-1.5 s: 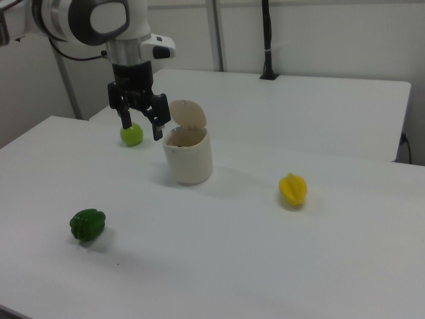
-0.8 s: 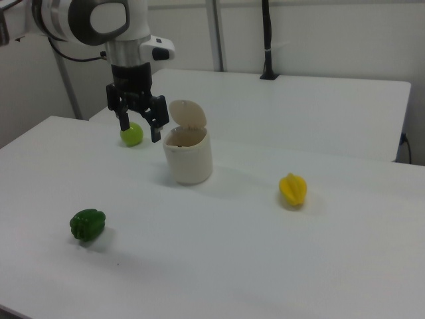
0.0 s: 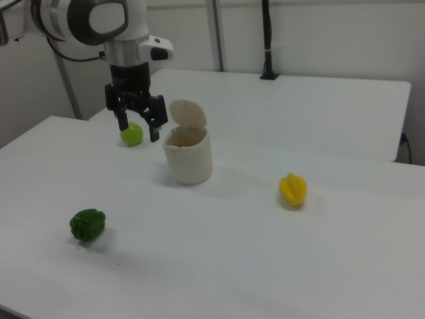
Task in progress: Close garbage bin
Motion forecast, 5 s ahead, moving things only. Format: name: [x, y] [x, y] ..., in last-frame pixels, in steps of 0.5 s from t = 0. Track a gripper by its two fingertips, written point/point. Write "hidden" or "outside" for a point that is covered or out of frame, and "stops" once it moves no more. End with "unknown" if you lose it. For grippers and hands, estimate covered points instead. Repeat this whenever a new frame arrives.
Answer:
gripper: [155, 140]/[127, 130] [153, 141]/[126, 130] [157, 138]/[134, 129] [161, 129]/[157, 127] [175, 107]/[175, 107] [187, 88]/[187, 88] [194, 87]/[194, 87] [190, 85]/[190, 85] [186, 87]/[186, 87] [182, 92]/[182, 92] [184, 95]/[184, 95]

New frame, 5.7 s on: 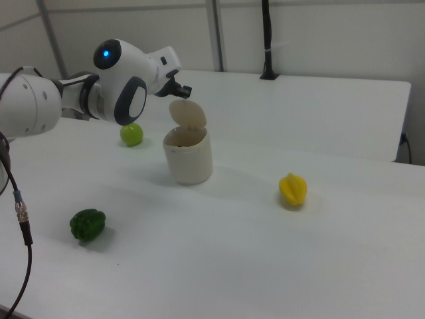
white garbage bin lid: [188, 114] [187, 118] [186, 123] [186, 131] [186, 134] [187, 137] stops
gripper: [186, 95]/[186, 95] [186, 101]/[186, 101] [184, 116]/[184, 116] [180, 128]/[180, 128] [181, 136]/[180, 136] [182, 138]/[182, 138] [183, 139]/[182, 139] [182, 138]/[182, 138] [171, 128]/[171, 128] [140, 139]/[133, 135] [148, 139]/[128, 129]

